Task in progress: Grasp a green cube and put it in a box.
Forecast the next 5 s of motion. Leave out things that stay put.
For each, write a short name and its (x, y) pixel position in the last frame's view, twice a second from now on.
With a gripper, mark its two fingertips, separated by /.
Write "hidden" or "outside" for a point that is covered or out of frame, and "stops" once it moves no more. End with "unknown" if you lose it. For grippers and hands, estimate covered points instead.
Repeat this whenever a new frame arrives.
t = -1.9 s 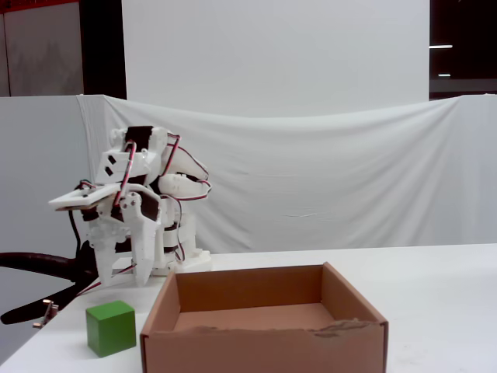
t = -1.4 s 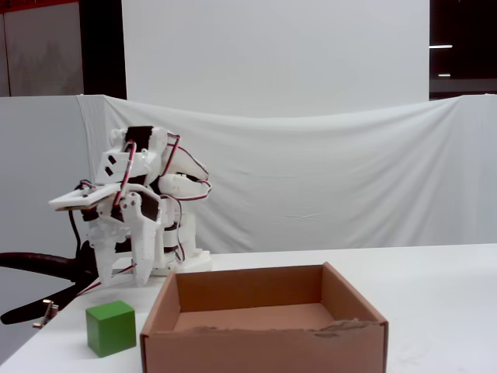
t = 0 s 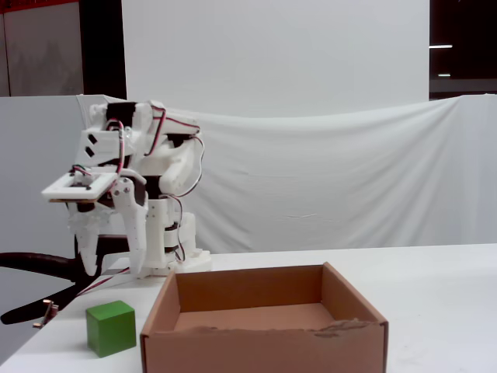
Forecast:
green cube: (111, 329) (111, 329) (111, 329) (111, 329) (111, 329) (110, 329) (109, 329) (109, 329) (107, 331) (106, 314) (105, 292)
gripper: (87, 298)/(104, 298) (53, 312)/(75, 313) (63, 332)/(94, 331) (65, 341)/(97, 338) (63, 358)/(98, 353) outside/(103, 371) outside outside outside outside (78, 358)/(92, 356)

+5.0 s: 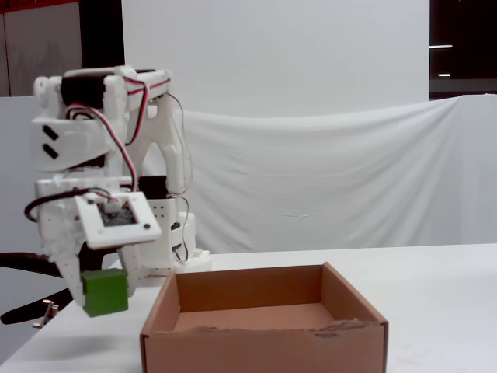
green cube: (105, 292) (147, 242) (178, 250) (198, 267) (205, 286) (209, 297) (210, 304) (211, 313) stops
gripper: (78, 358)/(92, 356) (129, 267)/(141, 266) (175, 287)/(186, 285) (204, 305)/(214, 302) (213, 337)/(222, 333) (218, 346)/(228, 342) (220, 354)/(229, 350) outside/(229, 369) outside/(242, 366) (168, 283)/(200, 279) (114, 285)/(136, 285)

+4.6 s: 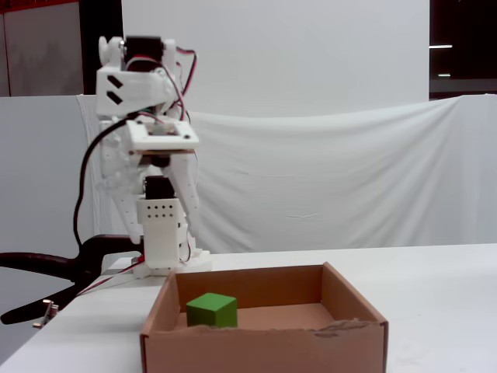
gripper: (143, 269)/(174, 266) (112, 290)/(133, 290) (120, 308)/(138, 308) (125, 308)/(144, 308) stops

